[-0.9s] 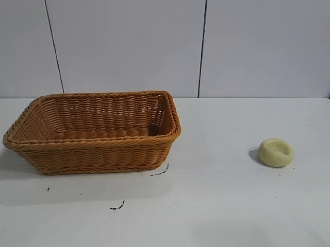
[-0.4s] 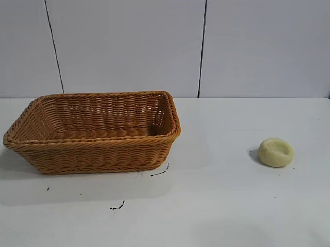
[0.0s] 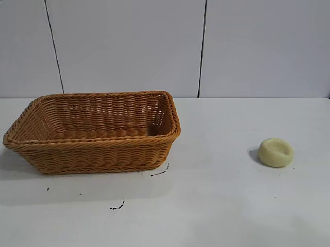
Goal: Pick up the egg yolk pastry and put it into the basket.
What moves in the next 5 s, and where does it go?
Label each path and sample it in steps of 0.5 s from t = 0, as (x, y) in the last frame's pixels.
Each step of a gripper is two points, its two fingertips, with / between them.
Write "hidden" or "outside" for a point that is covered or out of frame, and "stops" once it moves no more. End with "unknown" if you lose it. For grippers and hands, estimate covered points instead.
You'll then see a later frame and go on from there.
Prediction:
pale yellow egg yolk pastry: (276, 152) (276, 152) (276, 152) (276, 152) (276, 152) (276, 152) (277, 149) (283, 80) (212, 43) (124, 69) (103, 114)
robot's right gripper: outside outside (295, 99)/(329, 101) (267, 112)/(298, 112) (256, 141)/(285, 141) (257, 146)/(279, 146) (266, 144)/(271, 144) (275, 63)/(280, 64) (210, 38)/(214, 38) (96, 55)/(101, 55) (93, 114)/(100, 113)

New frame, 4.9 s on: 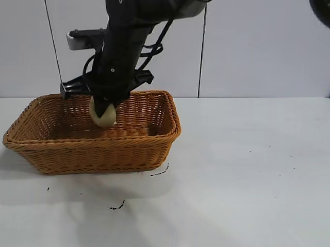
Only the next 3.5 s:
pale yellow egg yolk pastry: (103, 111) (104, 124) (105, 131) stops
robot's right gripper: (93, 107)/(98, 106) (82, 114)/(110, 107) (110, 66)/(139, 63) (219, 65)/(245, 64) (265, 60)/(293, 61) (314, 47)/outside outside outside

